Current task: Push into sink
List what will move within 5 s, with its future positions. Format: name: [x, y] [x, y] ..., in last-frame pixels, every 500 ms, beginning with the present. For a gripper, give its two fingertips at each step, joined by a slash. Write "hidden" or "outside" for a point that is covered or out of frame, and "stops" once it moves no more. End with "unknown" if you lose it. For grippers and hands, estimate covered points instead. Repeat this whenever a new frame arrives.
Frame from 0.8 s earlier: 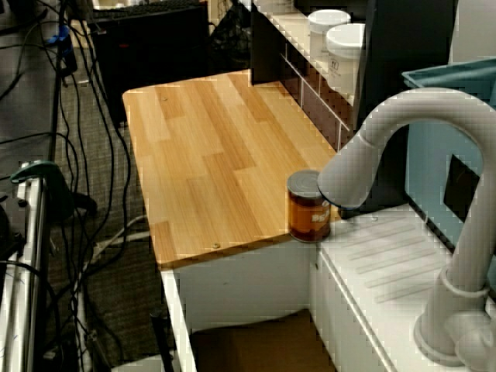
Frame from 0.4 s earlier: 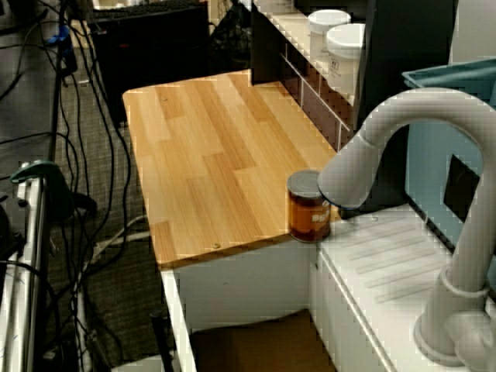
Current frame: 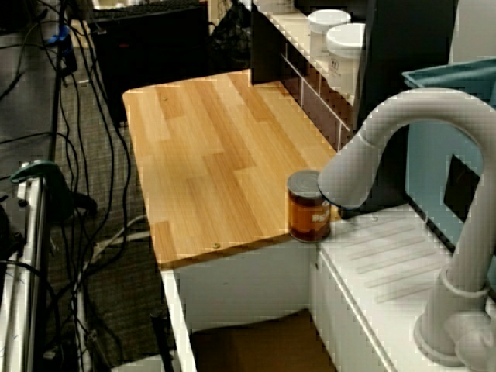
black robot gripper: outside [91, 28]/[96, 26] [159, 43]/[167, 42] [189, 69]/[199, 66] [193, 79]/[204, 76] [234, 103]/[246, 100] [254, 137]/[267, 133] [263, 161]/[276, 156] [273, 171]/[286, 167] [285, 179]/[297, 175] [296, 188]/[308, 184]

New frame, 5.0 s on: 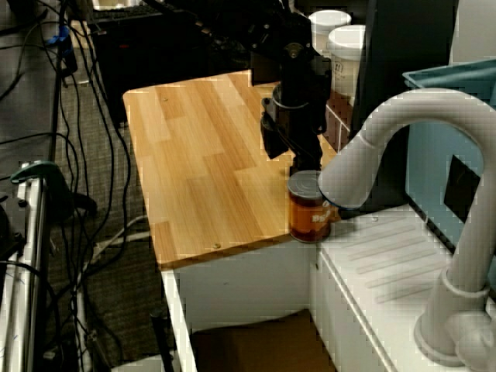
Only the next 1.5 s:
orange can: [310, 206] [296, 319] [291, 340] [291, 339]
black robot gripper: [296, 188]/[308, 184] [266, 228]/[281, 223] [252, 236]/[267, 231] [248, 236]/[263, 232]

